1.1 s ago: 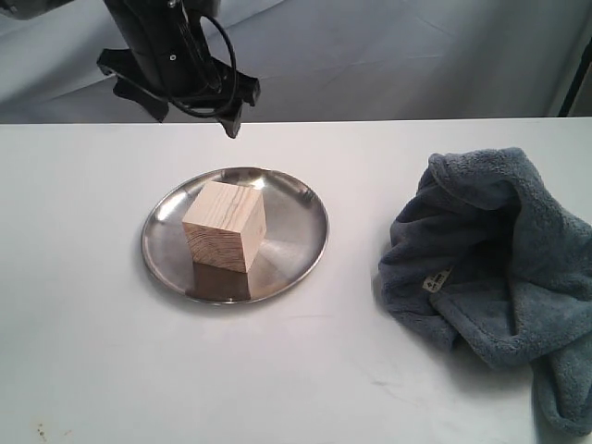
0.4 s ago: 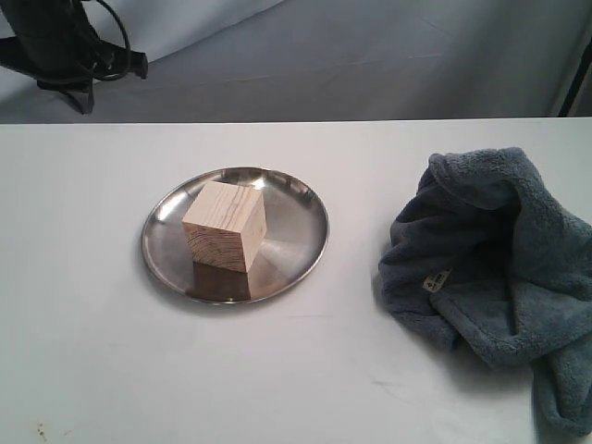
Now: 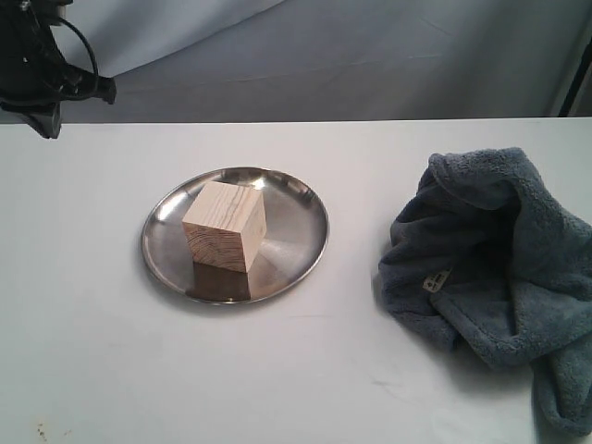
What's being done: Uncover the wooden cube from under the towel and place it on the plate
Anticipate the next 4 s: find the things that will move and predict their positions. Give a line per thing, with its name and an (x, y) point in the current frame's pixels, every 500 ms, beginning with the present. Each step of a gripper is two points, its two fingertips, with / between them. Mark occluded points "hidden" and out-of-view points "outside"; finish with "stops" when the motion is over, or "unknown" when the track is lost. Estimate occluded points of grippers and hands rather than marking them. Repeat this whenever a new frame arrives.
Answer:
robot's left gripper: (65, 128)/(65, 128) (23, 164)/(23, 164) outside outside outside outside stops

